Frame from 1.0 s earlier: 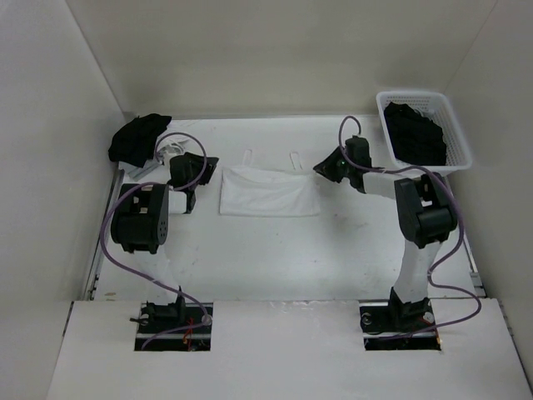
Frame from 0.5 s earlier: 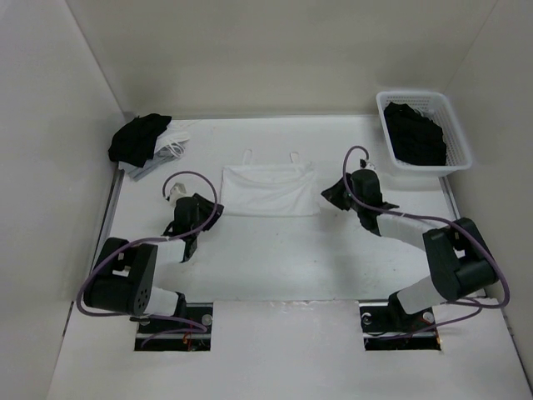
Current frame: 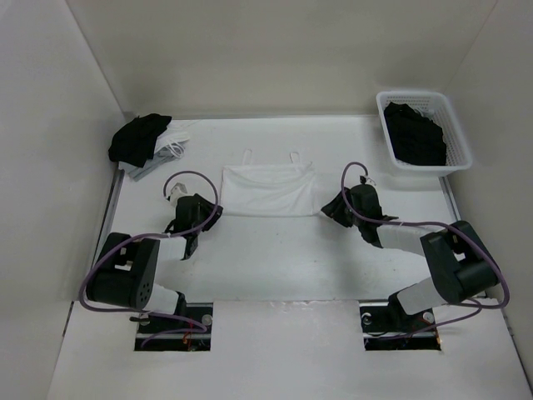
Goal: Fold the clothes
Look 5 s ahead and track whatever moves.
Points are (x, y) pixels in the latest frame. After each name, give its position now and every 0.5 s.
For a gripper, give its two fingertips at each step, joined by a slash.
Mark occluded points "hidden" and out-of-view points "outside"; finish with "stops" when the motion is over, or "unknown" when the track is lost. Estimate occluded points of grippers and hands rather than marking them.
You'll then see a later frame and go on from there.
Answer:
white tank top: (269, 190) (268, 191) (265, 192) (265, 192) (264, 204) (263, 241) (274, 232) (273, 207) (272, 212) (272, 221) (272, 221)
robot's left gripper: (215, 213)/(221, 207) (219, 210)/(220, 209) (215, 213)/(217, 211) (216, 214)/(217, 212) (213, 198)/(215, 196) (198, 208)/(199, 207) (216, 214)/(218, 213) (220, 182)/(221, 180) (217, 206)/(219, 204) (212, 225)/(214, 222) (232, 208)/(236, 205)
robot's right gripper: (323, 208)/(329, 213) (322, 208)/(331, 214) (315, 208)/(323, 214) (313, 211)/(317, 212) (322, 205)/(322, 205) (336, 240)/(336, 240) (334, 209)/(334, 209) (325, 182)/(325, 182) (329, 203)/(329, 203) (323, 232)/(325, 233) (315, 212)/(315, 212)

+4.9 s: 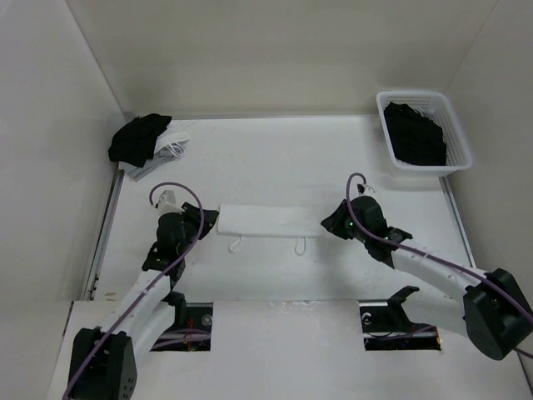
robot's left gripper: (212, 215)/(216, 211) (228, 217)/(233, 214) (222, 212)/(228, 208) (229, 212)/(235, 209) (236, 212)/(242, 210) (242, 214)/(248, 211) (235, 213)/(240, 211) (244, 216)/(250, 214) (263, 211)/(269, 209) (254, 203)/(261, 199) (227, 201)/(237, 196)
robot's right gripper: (322, 222)/(324, 223) (319, 214)/(319, 214) (319, 212)/(327, 217) (315, 219)/(318, 222) (326, 225)/(326, 225) (319, 212)/(319, 212) (272, 209)/(274, 209) (273, 215)/(273, 215) (290, 227)/(290, 227) (294, 237)/(294, 237) (297, 206)/(307, 208)

